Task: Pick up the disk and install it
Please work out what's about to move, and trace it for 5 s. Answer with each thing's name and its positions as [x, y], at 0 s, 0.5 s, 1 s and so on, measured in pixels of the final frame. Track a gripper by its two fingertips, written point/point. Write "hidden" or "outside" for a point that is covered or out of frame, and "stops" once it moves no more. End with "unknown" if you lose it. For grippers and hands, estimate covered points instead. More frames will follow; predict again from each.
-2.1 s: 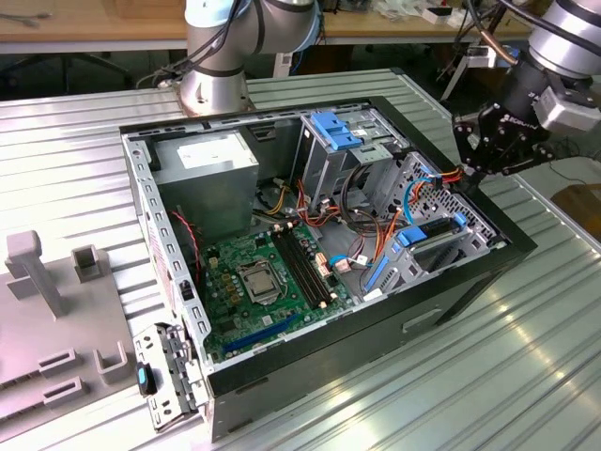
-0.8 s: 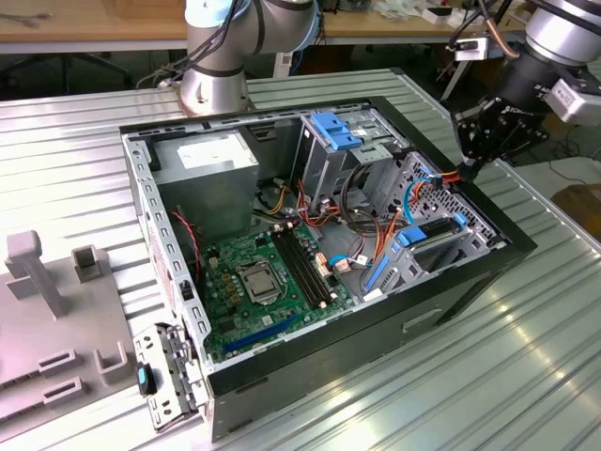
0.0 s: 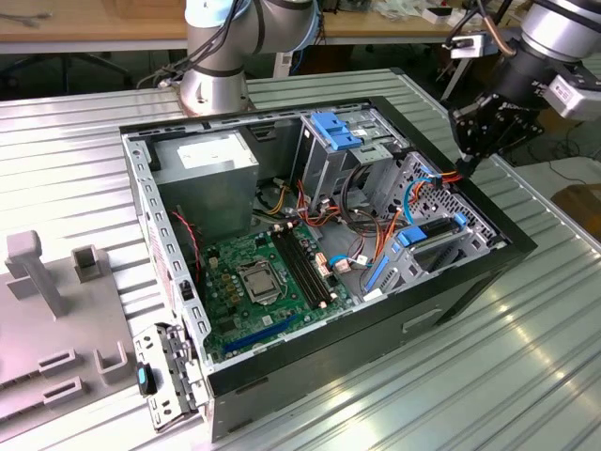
gripper: [462, 167]/[463, 167] [461, 166]/[462, 166] [462, 165]/[462, 165] [464, 164]/[464, 164] [466, 162]/[466, 162] [467, 161]/[467, 160] [467, 161]/[468, 160] [462, 162]/[473, 160] stops

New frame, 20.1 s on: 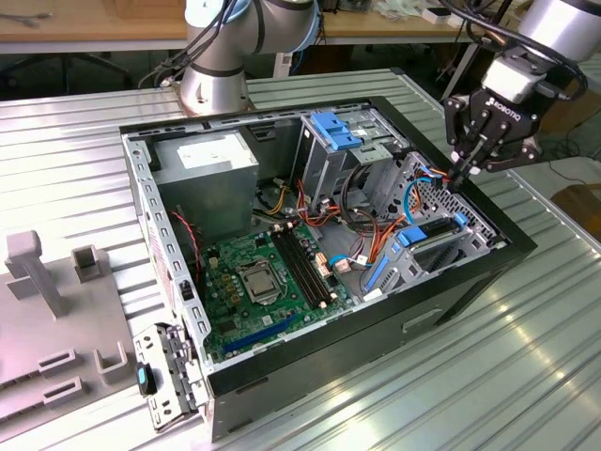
black SATA power connector with colored wires: [452, 187] [450, 186] [449, 186] [449, 186] [450, 187] [452, 191] [455, 196] [451, 198] [447, 203] [444, 206] [444, 209]
gripper: [457, 174]/[461, 176] [455, 174]/[458, 177] [454, 175]/[458, 177] [455, 175]/[458, 178] [455, 176]/[458, 179] [459, 180]/[462, 184] [460, 186]/[464, 189] [456, 189]/[460, 192] [452, 193]/[456, 196] [452, 195]/[455, 199] [453, 201]/[456, 205]

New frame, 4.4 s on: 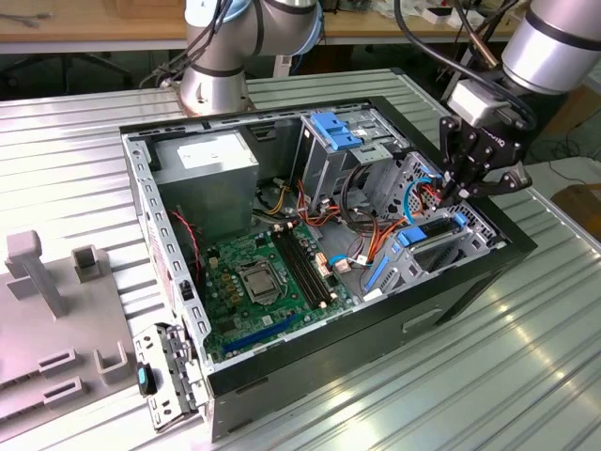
black SATA power connector with colored wires: [444, 206] [444, 209] [444, 211] [444, 214] [443, 217] [443, 218] stops
gripper: [451, 194]/[455, 198] [453, 201]/[457, 205] [452, 203]/[455, 206] [450, 205]/[453, 209] [451, 207]/[454, 210] stops

